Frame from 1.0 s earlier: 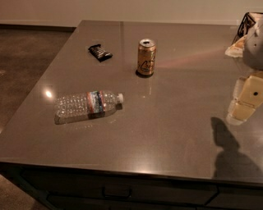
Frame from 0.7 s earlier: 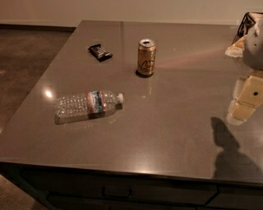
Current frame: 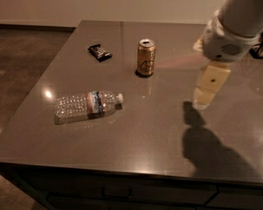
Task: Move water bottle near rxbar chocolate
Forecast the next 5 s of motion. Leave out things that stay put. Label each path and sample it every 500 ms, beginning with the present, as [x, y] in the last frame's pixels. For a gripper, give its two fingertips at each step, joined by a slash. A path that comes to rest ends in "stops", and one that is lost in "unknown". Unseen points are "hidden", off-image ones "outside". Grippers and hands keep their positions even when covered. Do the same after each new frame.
clear plastic water bottle: [87, 104] [87, 104] [87, 104] [87, 104] [87, 104] [86, 103] [86, 94] [91, 80] [99, 62] [103, 59] [106, 57]
robot gripper: [199, 107]/[198, 93] [170, 110]/[168, 95] [141, 112]/[138, 96] [122, 118]/[118, 100] [109, 120]/[104, 101] [103, 112]/[100, 100] [101, 103]/[99, 93] [104, 88]/[103, 79] [110, 70]/[109, 62] [113, 67]/[112, 60] [115, 65]/[115, 57]

